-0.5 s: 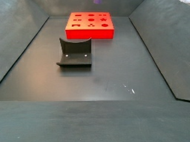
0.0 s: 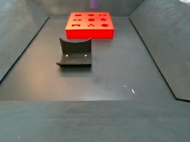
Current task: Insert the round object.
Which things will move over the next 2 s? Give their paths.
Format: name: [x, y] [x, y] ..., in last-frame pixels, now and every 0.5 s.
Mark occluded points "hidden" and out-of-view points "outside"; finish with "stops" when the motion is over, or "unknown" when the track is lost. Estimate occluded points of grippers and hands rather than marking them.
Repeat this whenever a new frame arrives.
purple round peg: [94, 4] [89, 8] [90, 10] [91, 10] [92, 10]

